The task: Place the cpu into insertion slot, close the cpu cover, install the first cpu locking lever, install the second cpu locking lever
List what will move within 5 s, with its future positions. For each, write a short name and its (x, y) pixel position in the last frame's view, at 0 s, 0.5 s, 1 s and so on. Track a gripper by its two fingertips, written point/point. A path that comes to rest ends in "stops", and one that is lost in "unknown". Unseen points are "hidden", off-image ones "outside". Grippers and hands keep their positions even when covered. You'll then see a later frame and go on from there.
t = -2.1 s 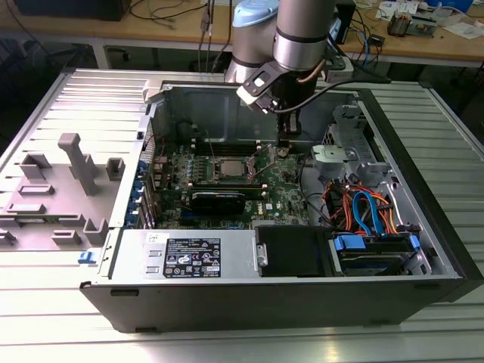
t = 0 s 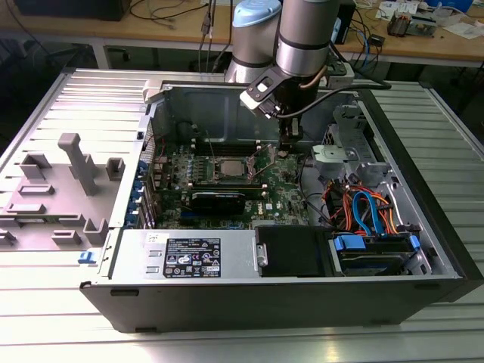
gripper: (283, 149)/(283, 148) (283, 152)/(283, 152) (281, 155)/(281, 155) (274, 155)/(274, 155) (273, 155)/(273, 155) (273, 155)/(273, 155) (273, 155)/(273, 155) (272, 155)/(272, 154) (270, 154)/(270, 154) (268, 154)/(268, 154) (266, 154)/(266, 154)

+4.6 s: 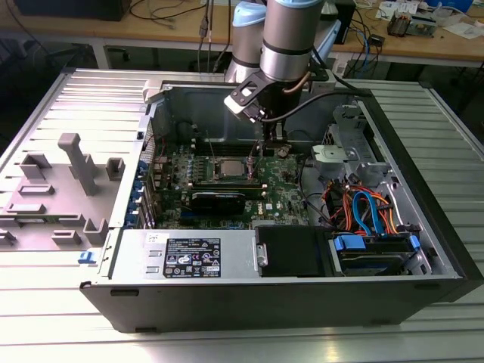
metal CPU socket cover: (250, 166) (250, 166) (248, 166) (244, 166) (240, 167) (235, 168) stops
metal CPU locking lever: (257, 166) (257, 165) (256, 165) (253, 164) (251, 164) (249, 163) (247, 163) (243, 163) (240, 165) (237, 167) (235, 169)
gripper: (268, 154)/(268, 154) (266, 154)/(266, 154) (266, 154)/(266, 154) (265, 154)/(265, 154) (260, 154)/(260, 154) (254, 154)/(254, 154) (250, 154)/(250, 154) (242, 155)/(242, 155) (235, 156)/(235, 156) (230, 157)/(230, 157) (225, 160)/(225, 160)

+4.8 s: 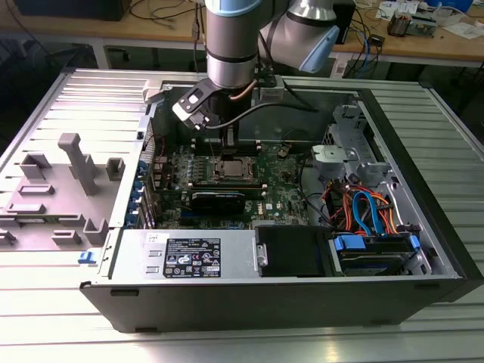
gripper: (227, 159)/(227, 159) (223, 163)/(223, 162) (220, 166)/(220, 166) (220, 167)/(220, 167) (220, 168)/(220, 168) (220, 166)/(220, 166) (226, 166)/(226, 166) (233, 166)/(233, 166) stops

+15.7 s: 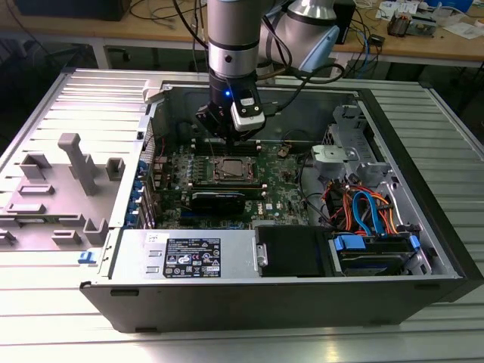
gripper: (230, 152)/(230, 152) (230, 152)/(230, 152) (230, 152)/(229, 152) (229, 152)/(228, 152) (218, 152)/(217, 152) (209, 152)/(209, 152) (209, 152)/(208, 152) stops

